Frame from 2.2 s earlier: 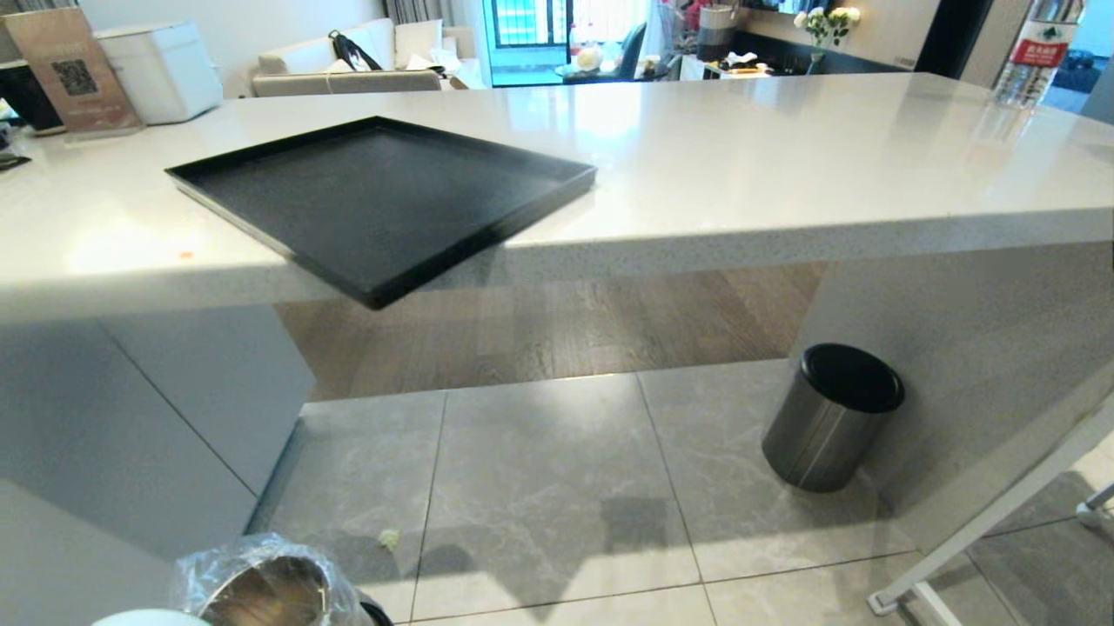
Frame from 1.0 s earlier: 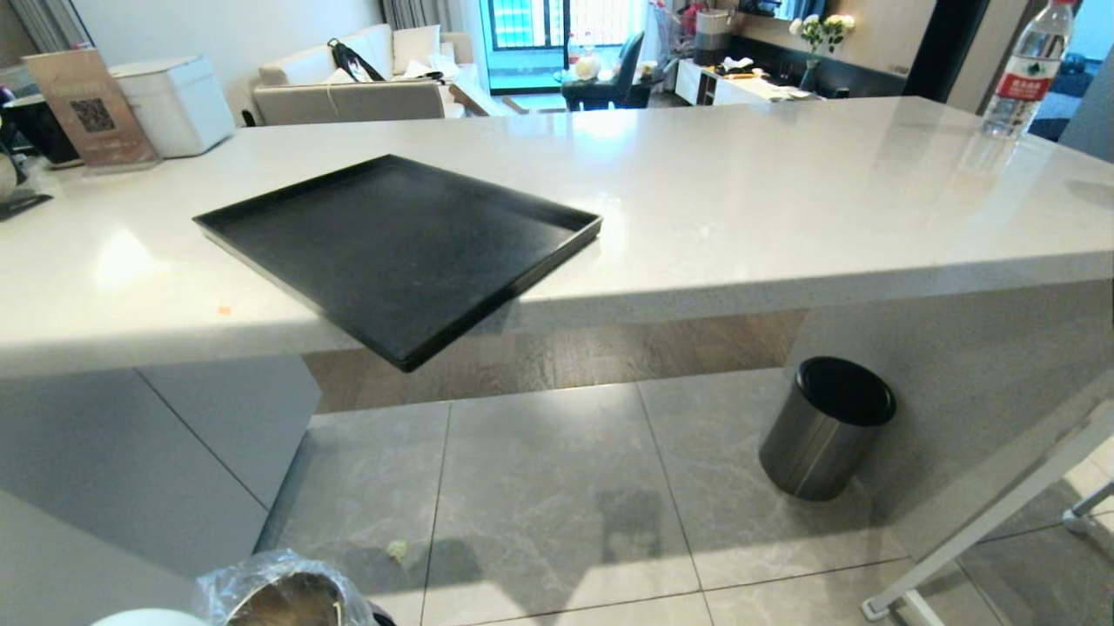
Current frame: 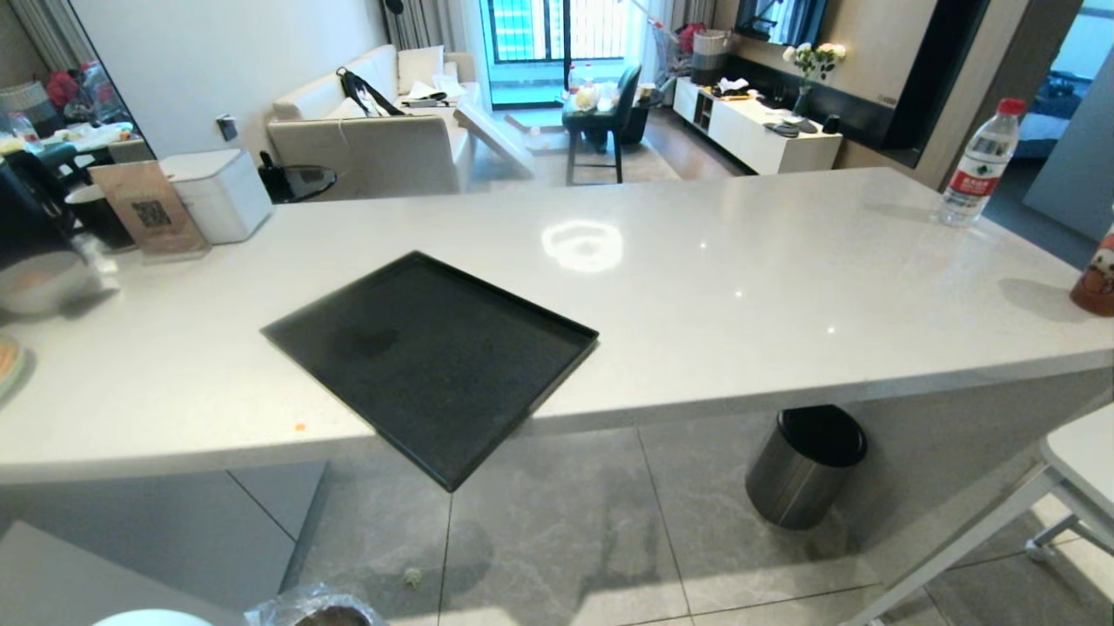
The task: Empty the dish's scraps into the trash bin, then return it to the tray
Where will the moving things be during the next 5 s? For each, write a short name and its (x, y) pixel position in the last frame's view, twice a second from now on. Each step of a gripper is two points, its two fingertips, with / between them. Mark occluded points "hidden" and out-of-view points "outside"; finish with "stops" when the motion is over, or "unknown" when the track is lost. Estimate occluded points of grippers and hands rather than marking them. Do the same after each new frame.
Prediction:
light blue bowl: (146, 621) (146, 621) (146, 621) (146, 621) (146, 621) (146, 621) (146, 621) (143, 621) (131, 609) (256, 495) (411, 403)
robot's left gripper: outside outside outside outside outside outside outside outside outside (232, 434)/(236, 436) (394, 372)/(396, 374)

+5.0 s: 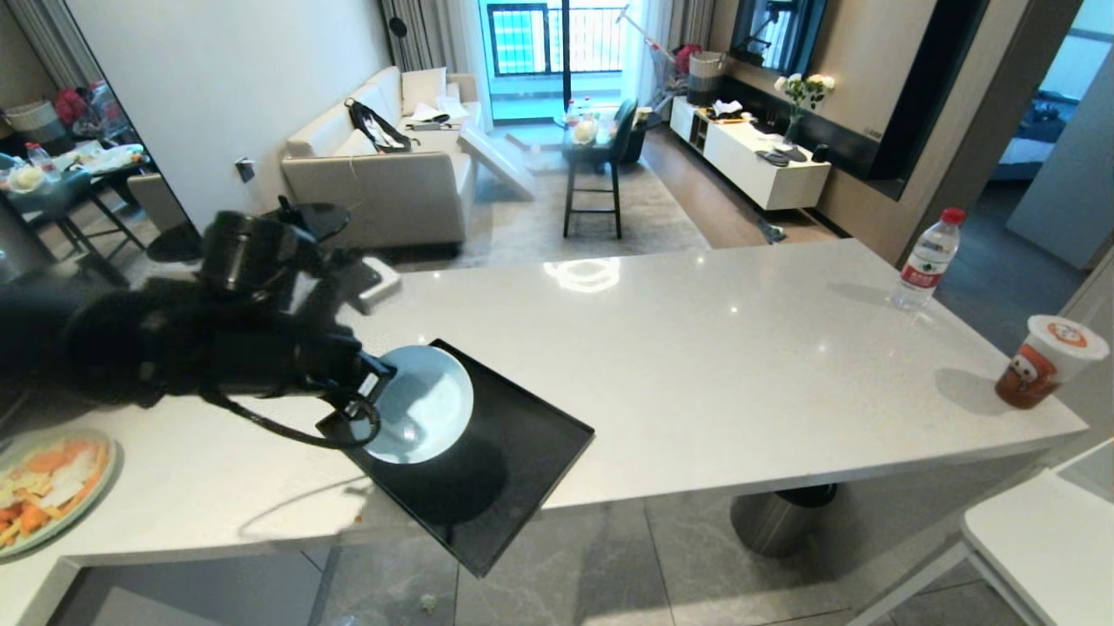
light blue bowl: (411, 403) (455, 438) (474, 443) (468, 437) (450, 443) (467, 460) (496, 450) stops
robot's left gripper: (394, 372)/(396, 374) (448, 411)/(449, 413) (469, 410)/(470, 412) (461, 408)/(462, 410) (444, 411)/(444, 413) (462, 434)/(464, 436) (496, 426)/(497, 427) (487, 425)/(488, 426) (481, 401)/(497, 425) (463, 343)/(491, 379) (402, 296)/(434, 325)

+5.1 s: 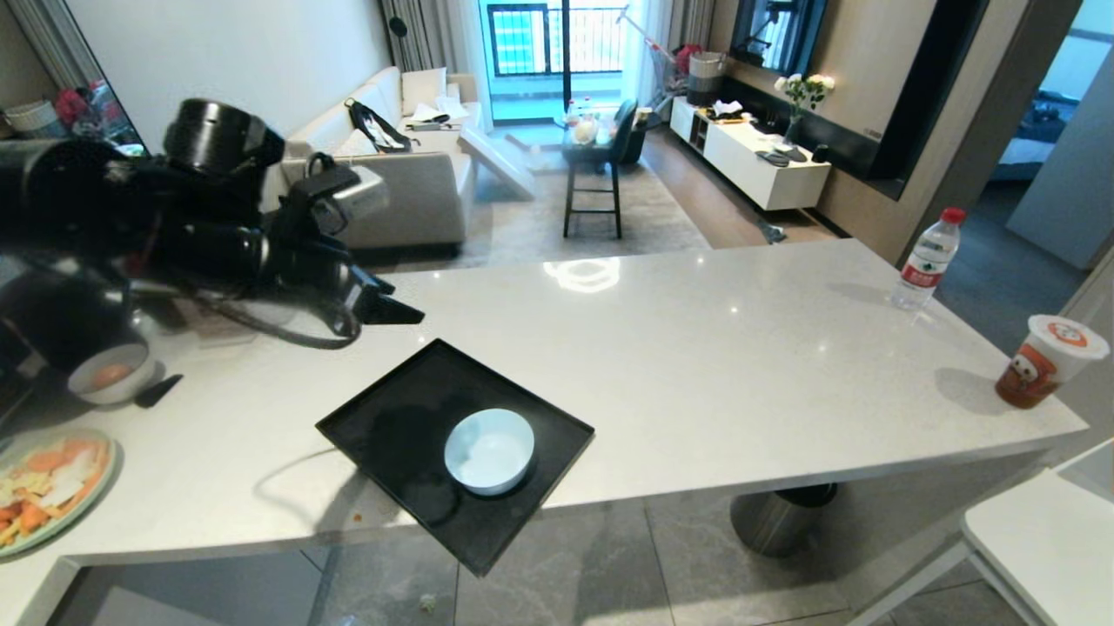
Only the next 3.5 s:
robot's left gripper: (393, 291)/(423, 317) (254, 344)/(256, 345) (165, 460)/(168, 461) (171, 616)/(174, 616) outside outside stops

